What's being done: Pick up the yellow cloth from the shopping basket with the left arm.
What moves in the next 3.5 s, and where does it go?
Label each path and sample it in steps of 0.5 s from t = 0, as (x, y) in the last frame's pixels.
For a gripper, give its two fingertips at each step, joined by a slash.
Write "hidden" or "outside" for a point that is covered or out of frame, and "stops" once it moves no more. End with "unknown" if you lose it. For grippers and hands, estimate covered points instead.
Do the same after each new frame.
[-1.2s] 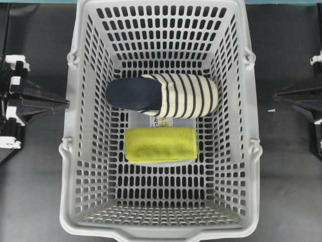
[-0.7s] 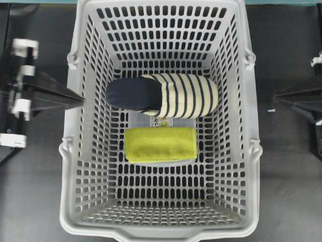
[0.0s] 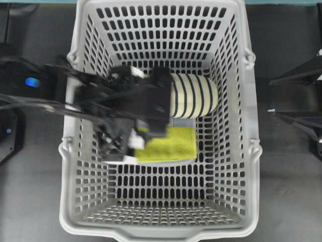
yellow cloth: (160, 145) (160, 145) (159, 144) (160, 141) (160, 140) (160, 138) (151, 139) (148, 138)
robot's left gripper: (166, 117)/(164, 140) (176, 129)/(172, 164) (171, 143)/(170, 156) (181, 136)/(180, 144) (179, 131)/(177, 140) (179, 131)/(178, 140) (168, 132)/(166, 141) (165, 132)/(163, 140)

